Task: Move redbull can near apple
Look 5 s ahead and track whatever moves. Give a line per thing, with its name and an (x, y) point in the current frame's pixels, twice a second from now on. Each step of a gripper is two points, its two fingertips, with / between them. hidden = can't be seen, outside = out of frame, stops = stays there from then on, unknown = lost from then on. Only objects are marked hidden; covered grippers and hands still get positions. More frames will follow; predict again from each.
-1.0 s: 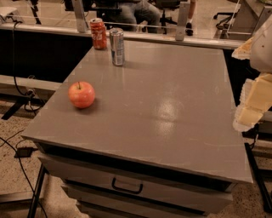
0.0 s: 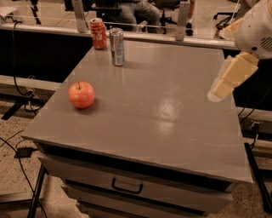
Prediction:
robot gripper: (212, 98)/(221, 34) (185, 80)/(207, 24) (175, 72)/(202, 18) (164, 57)/(196, 11) (151, 44)/(185, 8) (140, 37)/(173, 10) (133, 38)/(160, 15) (126, 39)/(147, 21) (119, 41)/(135, 26) (113, 41)/(125, 29) (109, 38)/(116, 31)

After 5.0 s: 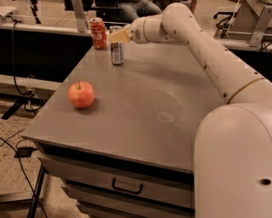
silver Red Bull can: (117, 46) (115, 46) (116, 47) (114, 48) (108, 53) (101, 60) (98, 65) (95, 71) (93, 74) (93, 75) (93, 77)
robot gripper: (109, 38)/(116, 31) (106, 37)/(113, 30) (107, 37)/(113, 30) (105, 39)/(111, 31) (99, 45)/(105, 35) (91, 52)/(98, 40) (89, 57)/(96, 45) (86, 63)/(93, 51) (84, 66)/(92, 54) (85, 71)/(94, 51) (86, 75)/(97, 48)

